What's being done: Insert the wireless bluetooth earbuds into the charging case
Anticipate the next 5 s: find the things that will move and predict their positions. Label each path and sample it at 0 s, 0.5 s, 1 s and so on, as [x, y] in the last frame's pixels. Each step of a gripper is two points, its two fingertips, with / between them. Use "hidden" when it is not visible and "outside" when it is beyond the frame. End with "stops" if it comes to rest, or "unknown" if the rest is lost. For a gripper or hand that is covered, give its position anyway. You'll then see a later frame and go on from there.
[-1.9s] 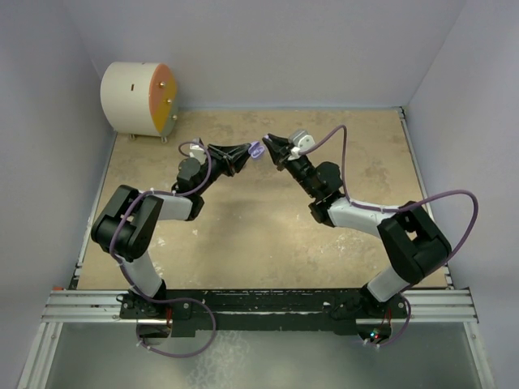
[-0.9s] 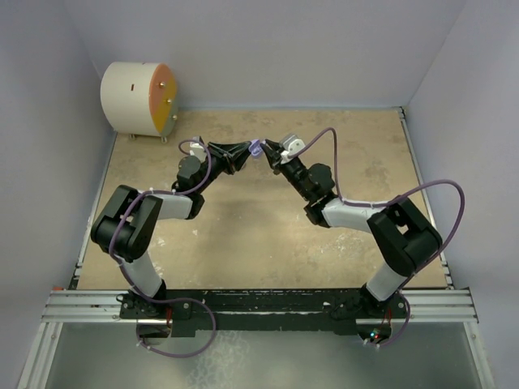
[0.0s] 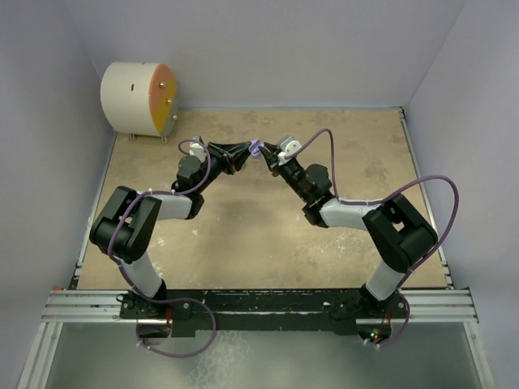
robot's right gripper: [259, 146]/[262, 143] [259, 145]/[262, 143] [258, 146]/[262, 143] [258, 145]/[265, 140] [257, 137]/[267, 129] [257, 144]/[270, 136] [258, 150]/[271, 142] [259, 147]/[273, 140] stops

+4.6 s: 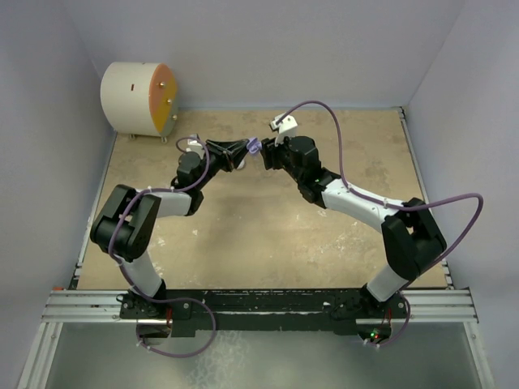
purple charging case: [253, 146] [253, 146] [250, 146] [238, 144] [243, 143] [249, 143] [252, 143] [252, 150] [254, 155] [264, 160] [275, 167]
purple earbud: [255, 146] [254, 146] [252, 146] [239, 144] [245, 143] [251, 143] [254, 143] hidden hidden hidden hidden
robot's left gripper: [249, 145]/[248, 141] [248, 144]/[247, 140] [246, 145]/[245, 142] [233, 144]/[232, 141] [237, 143]/[235, 139] [244, 140]/[242, 136] [248, 144]/[246, 140] [246, 152]/[245, 148] [247, 158]/[246, 154] [264, 164]/[266, 161] [269, 164]/[272, 162]
robot's right gripper: [261, 150]/[275, 143] [262, 144]/[276, 137] [266, 142]/[284, 136] [274, 161]/[294, 153] [259, 160]/[282, 150] [247, 158]/[271, 146] [249, 150]/[275, 140] [258, 150]/[285, 143] [282, 143]/[311, 141] [302, 128]/[332, 128] [299, 131]/[329, 130]

